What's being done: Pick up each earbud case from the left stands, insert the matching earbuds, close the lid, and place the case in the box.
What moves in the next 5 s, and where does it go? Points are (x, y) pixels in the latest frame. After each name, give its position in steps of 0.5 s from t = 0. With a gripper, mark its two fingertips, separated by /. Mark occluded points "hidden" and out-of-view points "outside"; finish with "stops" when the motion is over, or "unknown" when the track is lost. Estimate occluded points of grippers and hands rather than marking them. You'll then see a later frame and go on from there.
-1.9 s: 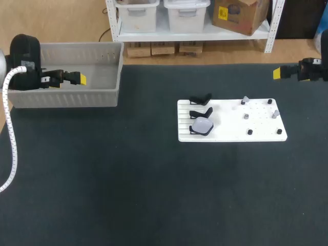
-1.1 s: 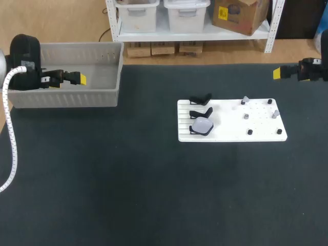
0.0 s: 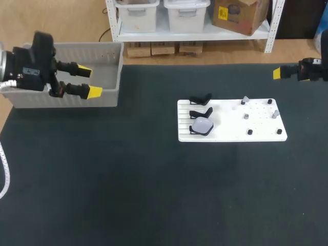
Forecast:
lavender earbud case: (202, 125) (202, 125) (202, 125) (202, 125) (202, 125) (202, 125) (202, 125) (202, 125) (202, 125) (202, 122) (201, 116)
robot's left gripper: (91, 74)/(100, 92) (103, 80)/(105, 98) (115, 91)/(115, 113) (154, 100)/(150, 124) (176, 110)/(173, 132) (185, 117)/(184, 133) (188, 120)/(187, 132) (195, 119)/(194, 131) (198, 121)/(198, 132) (201, 123)/(200, 133) (201, 117)/(200, 122)

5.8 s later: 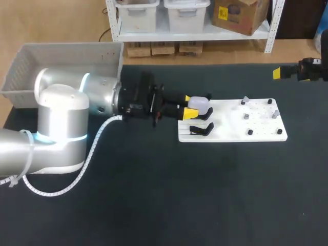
robot's right gripper: (275, 76)/(298, 78) (275, 76)/(298, 78) (273, 76)/(295, 77) (261, 94)/(282, 87) (232, 110)/(254, 102) (210, 118)/(233, 111) (203, 115)/(226, 110) (202, 113)/(225, 110) (202, 112)/(225, 109) (203, 106)/(226, 104) (212, 84)/(235, 79)

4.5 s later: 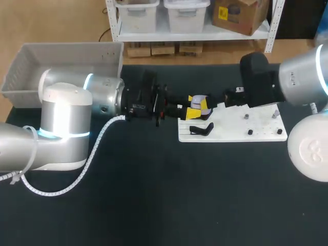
robot's right gripper: (203, 106)/(226, 104) (212, 84)/(235, 79) (242, 86)/(266, 79) (268, 104)/(292, 88) (263, 111)/(288, 95) (262, 111)/(287, 94) (265, 116)/(289, 100) (268, 119)/(286, 106) (270, 120)/(284, 111) (272, 118)/(282, 112) (273, 118)/(283, 113)

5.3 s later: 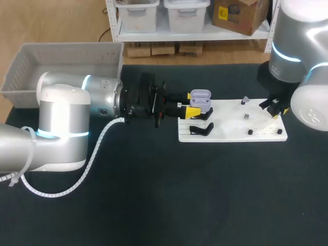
lavender earbud case: (200, 101) (200, 101) (200, 101) (200, 101) (201, 102) (204, 104) (207, 106) stops
lavender earbud: (278, 113) (280, 107) (280, 102) (278, 101) (275, 99) (270, 98) (263, 96) (257, 95) (246, 93) (225, 93) (215, 93)
robot's left gripper: (200, 103)/(200, 110) (200, 103)/(200, 110) (200, 103)/(200, 110) (200, 103)/(200, 110) (200, 103)/(200, 110) (202, 104)/(201, 111) (208, 108)/(207, 116) stops
robot's right gripper: (275, 117)/(281, 113) (276, 112)/(281, 109) (284, 103)/(290, 100) (275, 103)/(281, 100) (273, 102)/(279, 100) (263, 97)/(271, 96) (256, 99)/(263, 99) (255, 97)/(263, 97) (242, 89)/(250, 90) (227, 97)/(234, 98) (215, 95)/(222, 97)

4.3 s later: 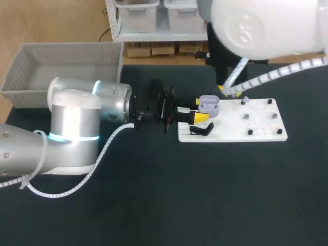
lavender earbud: (229, 92) (219, 93) (212, 97) (210, 101) (210, 102) (212, 102) (213, 103) (214, 104) (214, 105) stops
robot's right gripper: (231, 94)/(238, 95) (219, 94)/(226, 95) (212, 100)/(219, 101) (210, 104)/(216, 105) (210, 104)/(216, 105) (211, 104)/(218, 106) (213, 104)/(220, 106) (213, 106)/(219, 107) (200, 98)/(222, 103) (229, 85)/(248, 88) (243, 85)/(262, 89)

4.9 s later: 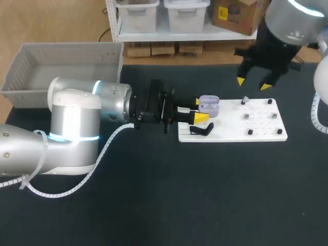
lavender earbud: (245, 99) (245, 99) (245, 99) (245, 99) (245, 99) (245, 99) (246, 99) (246, 96) (245, 87) (236, 89) (227, 91)
robot's right gripper: (243, 84)/(260, 88) (238, 88)/(263, 94) (239, 96)/(257, 102) (243, 100)/(256, 104) (241, 100)/(252, 104) (242, 100)/(251, 103) (242, 101)/(249, 103) (244, 96)/(249, 98) (243, 84)/(248, 86) (240, 73)/(246, 73) (225, 88)/(232, 88)

